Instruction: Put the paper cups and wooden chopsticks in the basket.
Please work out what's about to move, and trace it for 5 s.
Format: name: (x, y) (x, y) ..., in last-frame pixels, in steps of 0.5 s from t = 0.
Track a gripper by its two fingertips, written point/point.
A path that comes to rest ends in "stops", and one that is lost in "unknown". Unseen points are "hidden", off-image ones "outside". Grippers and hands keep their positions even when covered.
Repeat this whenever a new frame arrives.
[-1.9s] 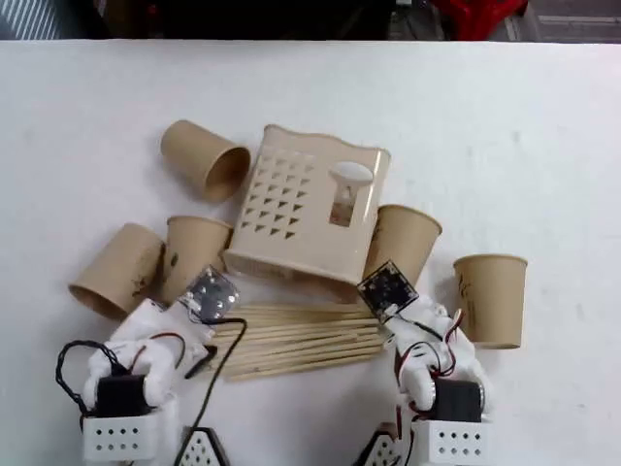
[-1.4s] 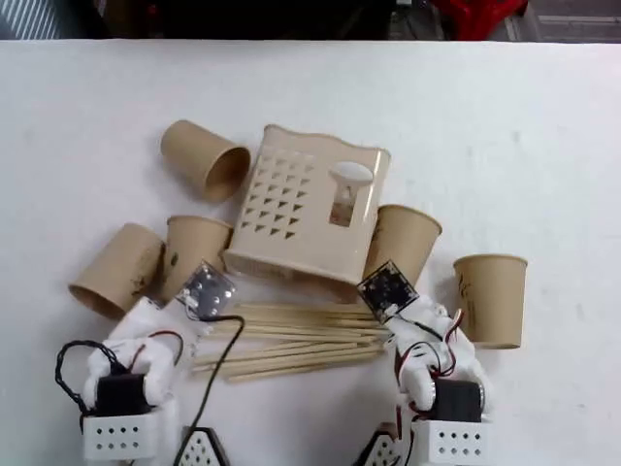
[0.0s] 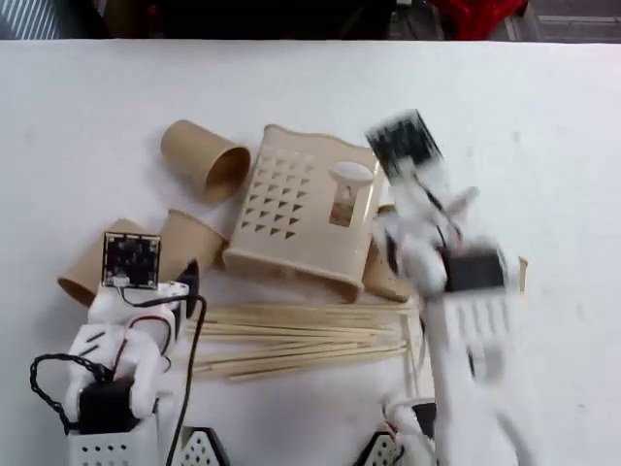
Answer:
beige plastic basket: (307, 214) (307, 214) (303, 211) (300, 199) (311, 173) (323, 146) (325, 145) (320, 140) (315, 148) (309, 163) (293, 191)
left gripper: (136, 264)/(195, 260) (139, 267)/(197, 264) (139, 267)/(197, 264) (139, 267)/(197, 264) (129, 256)/(192, 252) (120, 245)/(186, 240) (139, 205)/(227, 236) (196, 187)/(270, 226) (212, 195)/(277, 226) (217, 209)/(275, 232) (222, 225)/(276, 249)
right gripper: (386, 216)/(427, 194) (347, 175)/(390, 160) (344, 173)/(388, 160) (349, 170)/(378, 162) (365, 135)/(392, 127) (380, 99)/(405, 92) (381, 102)/(404, 98) (375, 103)/(399, 99) (370, 112)/(394, 108) (362, 131)/(386, 126) (343, 179)/(368, 171)

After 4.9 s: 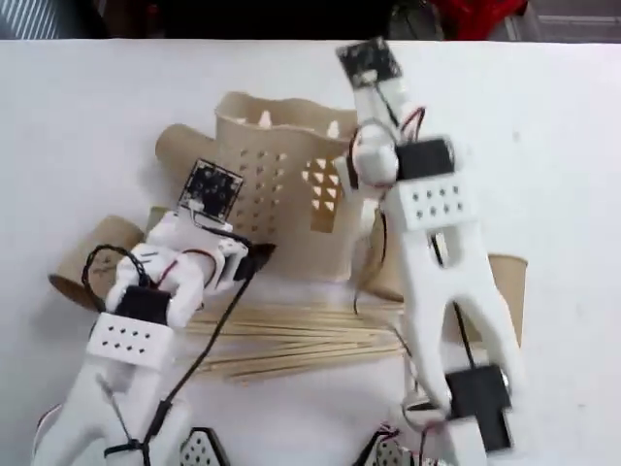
beige plastic basket: (296, 187) (282, 206) (301, 210) (320, 216) (338, 228) (329, 228) (314, 225) (298, 230) (290, 236) (297, 209) (303, 191)
brown paper cup: (491, 300) (491, 300) (491, 300) (493, 300) (505, 303) (516, 306) stops
brown paper cup: (402, 252) (402, 252) (412, 253) (423, 255) (437, 262) (452, 265) stops
left gripper: (221, 221)/(276, 246) (225, 238)/(278, 264) (223, 232)/(276, 257) (221, 228)/(275, 250) (221, 228)/(273, 250) (213, 227)/(264, 247) (188, 224)/(243, 241) (157, 188)/(226, 195) (152, 152)/(226, 146) (175, 139)/(234, 148) (198, 135)/(240, 157)
right gripper: (344, 170)/(369, 163) (338, 216)/(365, 204) (344, 235)/(389, 208) (351, 250)/(413, 210) (356, 244)/(431, 196) (351, 226)/(413, 177) (343, 200)/(385, 174) (329, 187)/(359, 174) (324, 186)/(352, 172) (335, 152)/(363, 141) (343, 137)/(369, 126)

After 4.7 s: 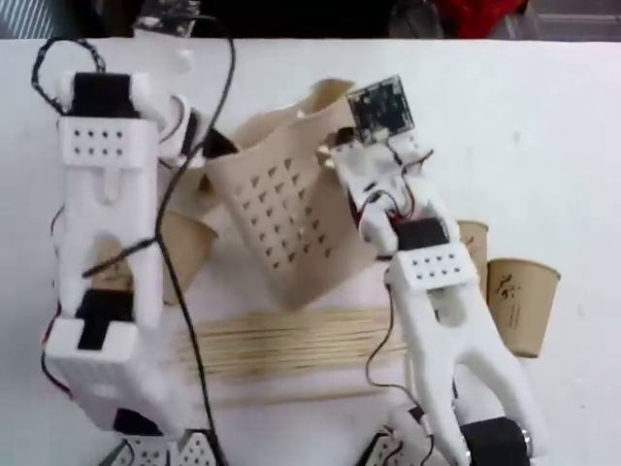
beige plastic basket: (303, 191) (303, 191) (302, 195) (295, 200) (286, 194) (286, 182) (289, 159) (305, 149) (309, 147) stops
left gripper: (184, 131)/(238, 151) (207, 137)/(241, 160) (218, 137)/(241, 161) (205, 129)/(237, 155) (204, 131)/(239, 156) (232, 143)/(246, 157) (238, 140)/(247, 150) (259, 139)/(268, 149) (187, 130)/(202, 138) (92, 119)/(115, 124) (48, 119)/(68, 119)
right gripper: (342, 131)/(369, 121) (343, 140)/(370, 129) (343, 143)/(369, 132) (335, 142)/(362, 132) (325, 148)/(351, 135) (318, 157)/(340, 137) (331, 176)/(361, 158) (359, 208)/(403, 188) (358, 180)/(401, 160) (349, 135)/(386, 117) (322, 129)/(353, 110)

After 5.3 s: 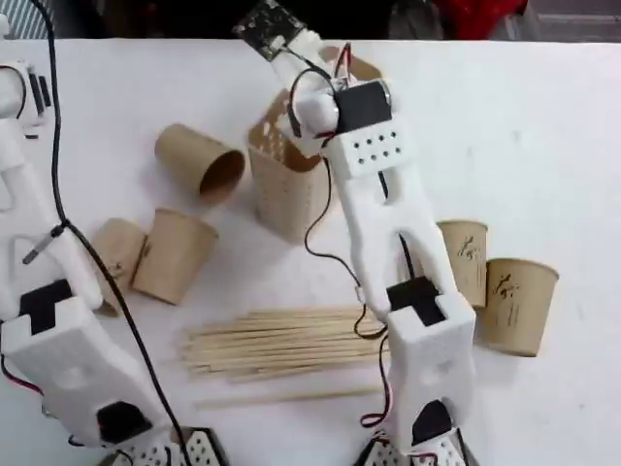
beige plastic basket: (310, 146) (309, 156) (300, 168) (291, 178) stops
brown paper cup: (518, 306) (518, 306) (518, 306) (518, 306) (518, 306) hidden (518, 306) (518, 306) (517, 309) (545, 297) (525, 214)
brown paper cup: (174, 255) (174, 255) (174, 255) (174, 255) (174, 255) (174, 255) (174, 255) (187, 259) stops
left gripper: (29, 121)/(47, 116) (29, 121)/(47, 116) (29, 121)/(47, 116) (29, 122)/(47, 118) (31, 128)/(50, 124) (41, 148)/(62, 146) (87, 225)/(121, 228) (112, 277)/(141, 280) (112, 280)/(141, 282) stops
right gripper: (303, 131)/(330, 112) (306, 145)/(323, 130) (299, 149)/(316, 141) (293, 149)/(316, 144) (303, 141)/(344, 126) (400, 212)/(441, 184) (524, 233)/(543, 199) (523, 269)/(541, 242) (521, 277)/(535, 262) (543, 266)/(554, 253) (502, 198)/(516, 184)

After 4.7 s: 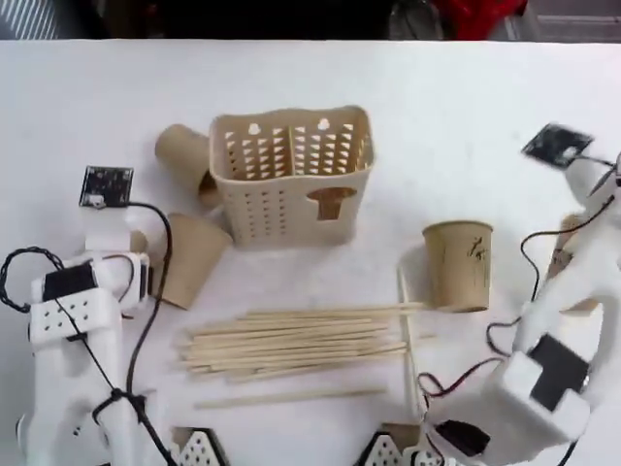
brown paper cup: (584, 267) (486, 178) (398, 108) (358, 111) (338, 117) (329, 148) stops
brown paper cup: (458, 265) hidden hidden (458, 265) (458, 265) (458, 265) (458, 265) (464, 266) (477, 268) (493, 284) (505, 295)
right gripper: (572, 238)/(584, 225) (455, 172)/(471, 157) (351, 117)/(371, 101) (309, 107)/(328, 94) (294, 107)/(319, 91) (353, 152)/(391, 123) (441, 198)/(464, 167) (449, 222)/(454, 189) (467, 231)/(474, 201) (505, 255)/(513, 226) (537, 275)/(547, 247)

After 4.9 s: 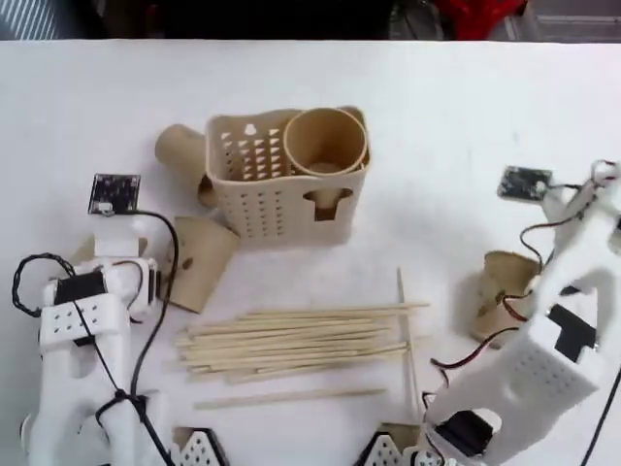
brown paper cup: (506, 299) (498, 278) (489, 257) (517, 193) (536, 158) (480, 134) (374, 126) (352, 119) (345, 118) hidden (325, 142)
left gripper: (120, 286)/(151, 288) (120, 286)/(151, 288) (120, 286)/(151, 288) (121, 287)/(152, 289) (121, 287)/(152, 289) (121, 287)/(152, 289) (121, 287)/(152, 289) (121, 287)/(152, 289) (121, 286)/(152, 288) (99, 270)/(133, 271) (58, 243)/(95, 241)
right gripper: (539, 277)/(548, 248) (531, 268)/(542, 245) (524, 259)/(535, 243) (525, 203)/(538, 194) (514, 158)/(532, 153) (430, 121)/(453, 110) (325, 118)/(346, 108) (303, 118)/(323, 106) (284, 127)/(330, 95) (292, 178)/(362, 128) (357, 248)/(396, 223)

